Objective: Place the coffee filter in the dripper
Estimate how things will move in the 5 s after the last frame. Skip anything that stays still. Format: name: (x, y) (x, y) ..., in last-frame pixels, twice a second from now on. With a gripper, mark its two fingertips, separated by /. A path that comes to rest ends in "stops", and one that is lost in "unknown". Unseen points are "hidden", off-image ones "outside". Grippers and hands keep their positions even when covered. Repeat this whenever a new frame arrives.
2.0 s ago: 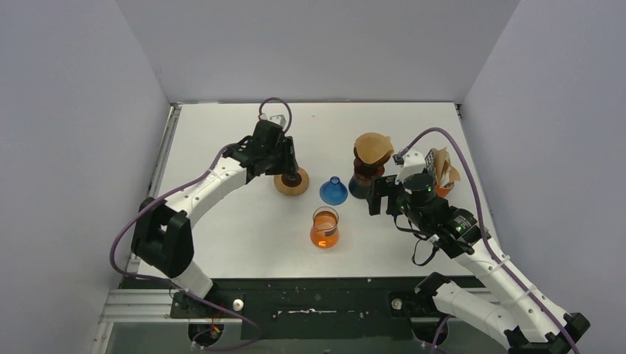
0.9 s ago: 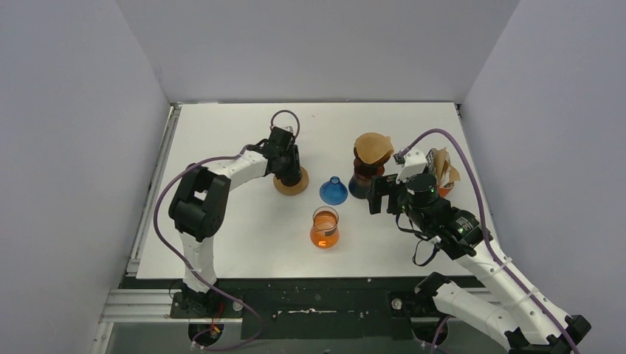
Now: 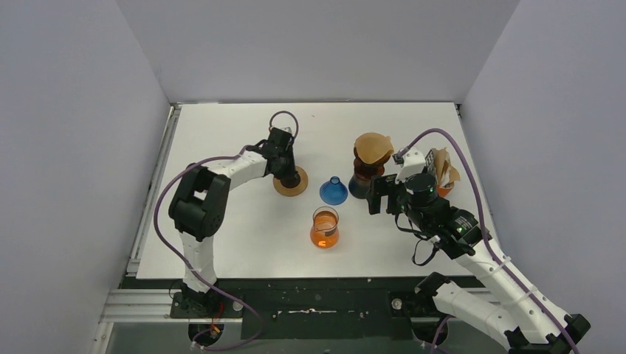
wooden ring holder: (291, 181) (291, 173) (288, 162) (291, 156) (292, 165) (292, 167) (291, 167) (291, 166) (303, 166) (314, 165) (320, 177)
robot's left gripper: (295, 177)/(296, 176) (294, 172)/(295, 171) (289, 158)/(291, 158) (291, 151)/(292, 151) (291, 161)/(293, 161) (291, 162)/(292, 162) (291, 163)/(293, 163) (290, 164)/(294, 164) (283, 166)/(294, 166) (283, 168)/(295, 168) (281, 178)/(287, 174)
robot's right gripper: (367, 195)/(398, 188) (365, 193)/(395, 186) (351, 186)/(378, 179) (329, 179)/(351, 170) (302, 172)/(324, 166) (297, 164)/(315, 162) (296, 163)/(306, 163) (298, 162)/(302, 162) (308, 167)/(312, 166) (324, 166)/(328, 162) (325, 183)/(326, 178)

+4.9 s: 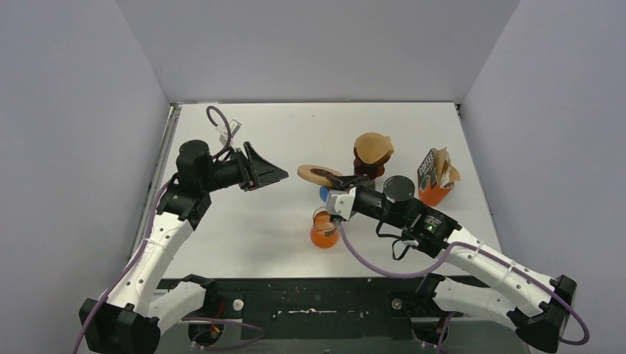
wooden ring holder: (322, 176) (309, 182) (306, 181) (305, 178) (304, 177) (305, 179) (314, 193) (323, 207) (327, 213) stops
robot's left gripper: (280, 177)/(287, 173) (285, 184)/(287, 179) (287, 183)/(286, 179) (286, 181)/(284, 178) (286, 179)/(286, 178) (287, 180)/(287, 179) (295, 191)/(295, 190) (309, 208)/(310, 207) (313, 214)/(313, 212) stops
robot's right gripper: (325, 182)/(326, 177) (314, 191)/(314, 187) (311, 193)/(311, 191) (308, 192)/(308, 190) (308, 191)/(308, 190) (317, 198)/(317, 186) (331, 203)/(344, 174) (341, 193)/(363, 174) (352, 185)/(373, 174) stops

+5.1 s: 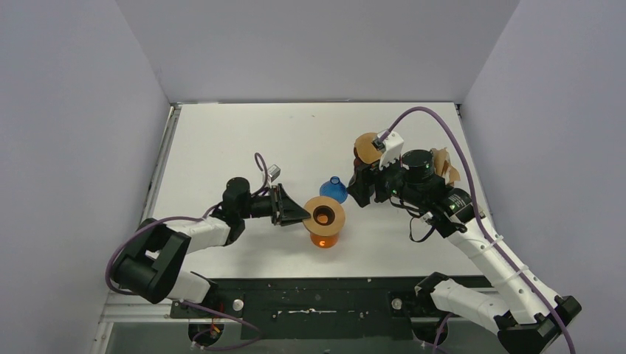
blue ribbed dripper cone: (334, 191) (334, 191) (334, 191) (334, 191) (334, 191) (333, 191) (333, 190) (331, 188) (331, 186) (325, 188) (306, 174)
robot's left gripper: (309, 217)/(310, 214) (308, 223)/(312, 218) (306, 214)/(313, 209) (296, 187)/(309, 184) (310, 171)/(325, 171) (319, 177)/(332, 178) (320, 176)/(332, 178) (323, 176)/(331, 177) (327, 175)/(329, 176) (321, 178)/(323, 178) (295, 171)/(297, 171)
robot's right gripper: (348, 188)/(370, 176) (348, 189)/(370, 176) (348, 188)/(372, 175) (364, 180)/(392, 168) (383, 177)/(414, 169) (386, 185)/(416, 177) (385, 187)/(415, 179) (384, 188)/(414, 179) (383, 188)/(413, 180) (381, 188)/(411, 180) (371, 188)/(400, 181)

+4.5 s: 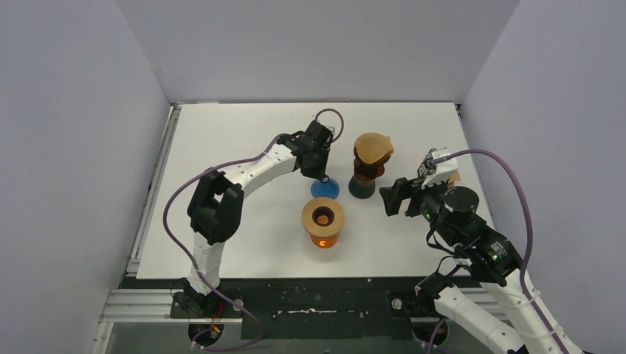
blue ribbed dripper cone: (325, 189) (305, 173) (294, 158) (301, 152) (312, 157) (318, 163) (318, 163) (318, 162) (321, 161) (328, 160) (331, 165)
robot's left gripper: (320, 178)/(322, 178) (292, 169)/(295, 169) (277, 152)/(280, 152) (282, 154)/(284, 153) (294, 158)/(295, 158) (298, 160)/(298, 161) (298, 161)/(298, 162) (299, 162)/(299, 162) (299, 161)/(299, 162) (293, 166)/(295, 168) (285, 165)/(290, 167)
robot's right gripper: (381, 188)/(411, 180) (370, 188)/(398, 181) (356, 184)/(384, 178) (344, 182)/(368, 173) (334, 179)/(351, 166) (331, 179)/(340, 163) (331, 174)/(333, 163) (328, 172)/(329, 165) (328, 167)/(328, 166) (334, 168)/(335, 166) (341, 170)/(342, 168)

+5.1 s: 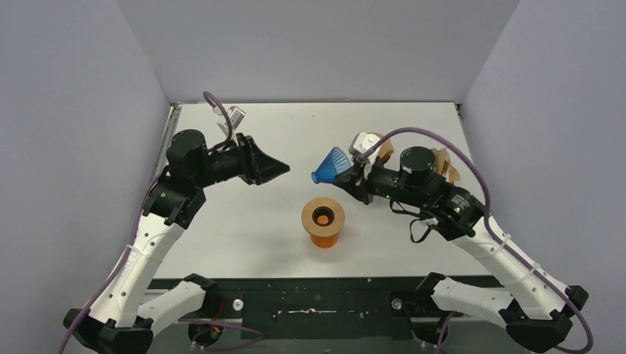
blue ribbed dripper cone: (332, 167) (327, 176) (320, 197) (319, 204) (318, 207) (319, 207) (319, 206) (316, 200) (310, 199) (313, 200) (316, 203)
robot's left gripper: (282, 163)/(289, 166) (281, 157)/(289, 160) (301, 170)/(311, 176) (304, 180)/(315, 188) (308, 188)/(317, 195) (311, 196)/(314, 197) (312, 196)/(314, 198) (305, 189)/(307, 191) (299, 187)/(301, 188) (303, 190)/(304, 191) (307, 193)/(308, 194)
robot's right gripper: (333, 179)/(335, 177) (327, 195)/(327, 192) (325, 218)/(324, 215) (327, 223)/(325, 221) (327, 226)/(326, 224) (327, 225)/(326, 222) (328, 225)/(325, 220) (334, 221)/(331, 206) (334, 190)/(346, 173) (343, 177)/(358, 167) (333, 183)/(342, 177)

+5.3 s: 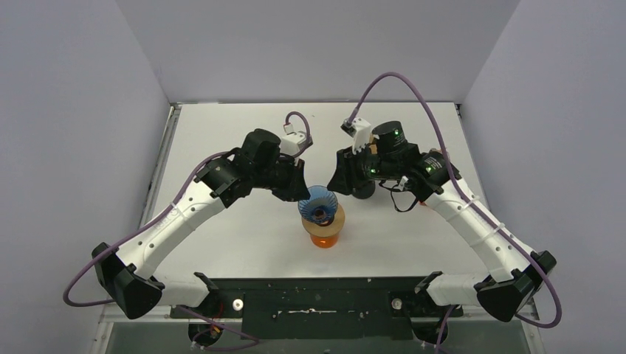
blue ribbed dripper cone: (318, 204) (318, 204) (318, 203) (319, 205) (321, 209) (324, 212) stops
robot's left gripper: (308, 195)/(310, 195) (308, 194)/(309, 195) (306, 193)/(308, 194) (308, 194)/(310, 195) (313, 199)/(315, 200) (314, 205)/(316, 206) (317, 204)/(319, 205) (318, 205)/(320, 206) (318, 204)/(320, 205) (317, 206)/(320, 208) (316, 212)/(322, 215)
robot's right gripper: (328, 187)/(336, 182) (323, 194)/(331, 190) (326, 196)/(328, 194) (328, 196)/(330, 195) (333, 201)/(335, 201) (334, 206)/(336, 205) (335, 206)/(337, 205) (335, 208)/(337, 207) stops

